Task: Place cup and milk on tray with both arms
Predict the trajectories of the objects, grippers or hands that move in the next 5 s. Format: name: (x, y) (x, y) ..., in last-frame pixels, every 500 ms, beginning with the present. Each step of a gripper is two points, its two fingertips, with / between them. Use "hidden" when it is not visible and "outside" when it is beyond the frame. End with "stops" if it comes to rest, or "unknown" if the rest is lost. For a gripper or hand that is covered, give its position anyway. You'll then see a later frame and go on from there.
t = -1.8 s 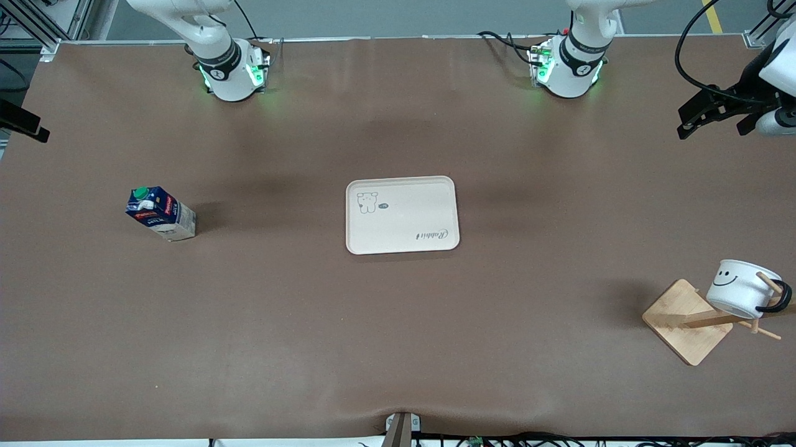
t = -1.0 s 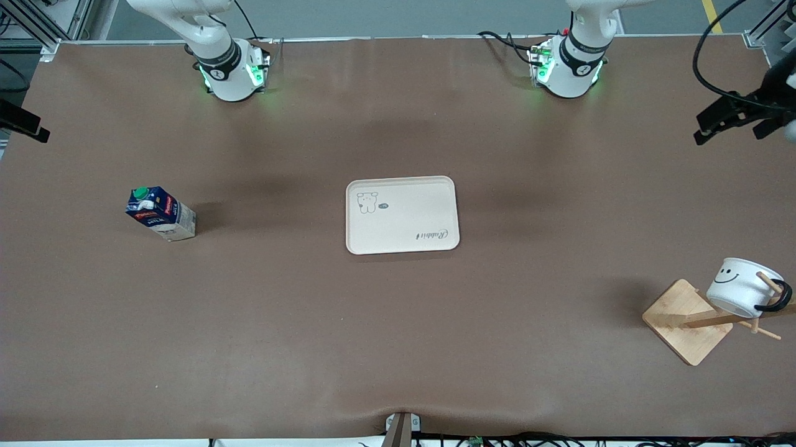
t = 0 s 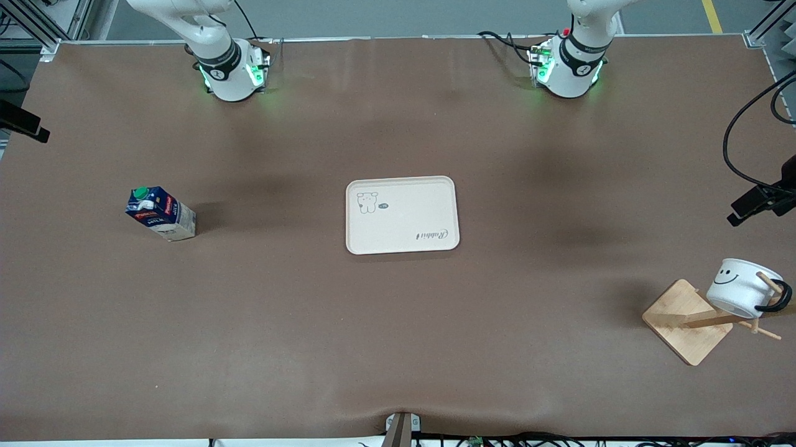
white smiley mug: (745, 288) (745, 288) (745, 288) (743, 290) (741, 292) (697, 279) (622, 254) (547, 228) hidden hidden hidden
robot's left gripper: (734, 222)/(774, 213) (727, 252)/(764, 244) (716, 275)/(747, 269) (719, 285)/(731, 284) (714, 289)/(717, 289) (701, 278)/(704, 278) (636, 246)/(639, 246) (532, 223)/(534, 222) (451, 208)/(454, 207) (425, 199)/(427, 198) (422, 195)/(424, 195)
robot's right gripper: outside/(46, 137) outside/(49, 140) (4, 139)/(56, 146) (13, 146)/(64, 153) (30, 161)/(79, 167) (34, 171)/(83, 177) (41, 172)/(89, 178) (54, 177)/(100, 182) (65, 184)/(102, 193) (98, 191)/(132, 200) (118, 203)/(154, 206)

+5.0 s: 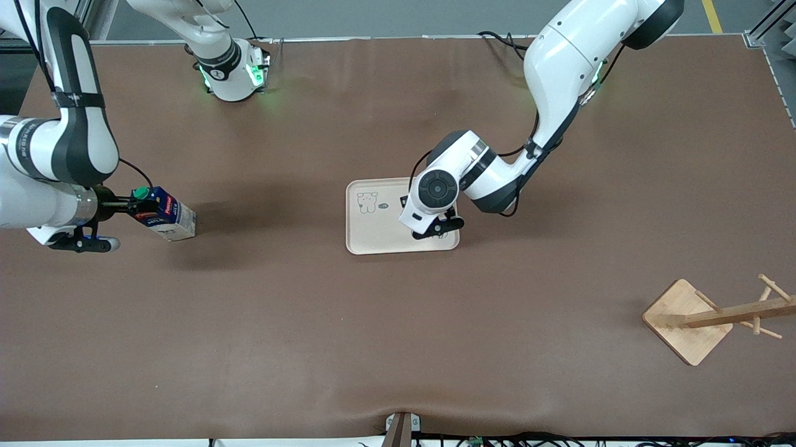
blue and white milk carton: (162, 214) (161, 203) (161, 193) (156, 193) (217, 202) (311, 207) (353, 204) (371, 200) stops
robot's left gripper: (422, 195)/(424, 195) (417, 197)/(420, 196) (406, 206)/(428, 200) (411, 217)/(445, 207) (538, 232)/(579, 220) (637, 230)/(686, 221) (674, 195)/(731, 186) (670, 164)/(726, 157) (669, 152)/(722, 145) (679, 156)/(732, 147) (688, 157)/(740, 147)
robot's right gripper: (118, 203)/(154, 206) (129, 199)/(163, 200) (139, 186)/(159, 186) (119, 178)/(141, 178) (189, 184)/(211, 185) (306, 188)/(327, 191) (345, 187)/(365, 191) (358, 182)/(378, 186) (348, 185)/(383, 193) (330, 180)/(368, 188) (227, 181)/(266, 198)

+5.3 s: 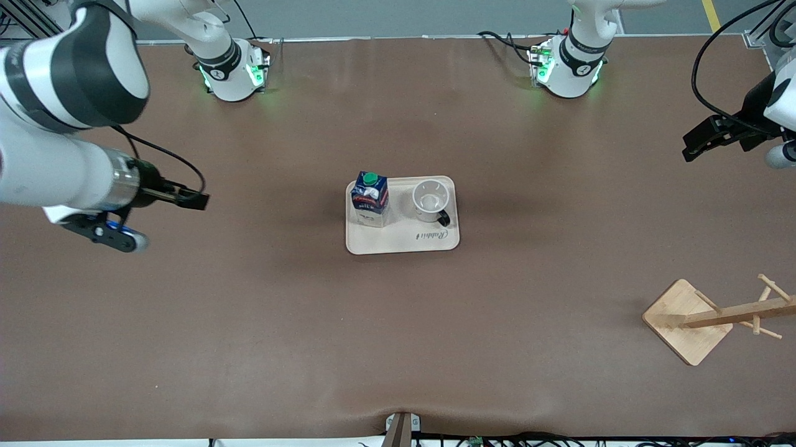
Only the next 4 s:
robot's right gripper: (162, 183)/(204, 199) (77, 181)/(121, 186) (11, 158)/(62, 162) (15, 158)/(65, 162) (8, 144)/(59, 149) (7, 134)/(58, 141) (10, 133)/(61, 139) stops

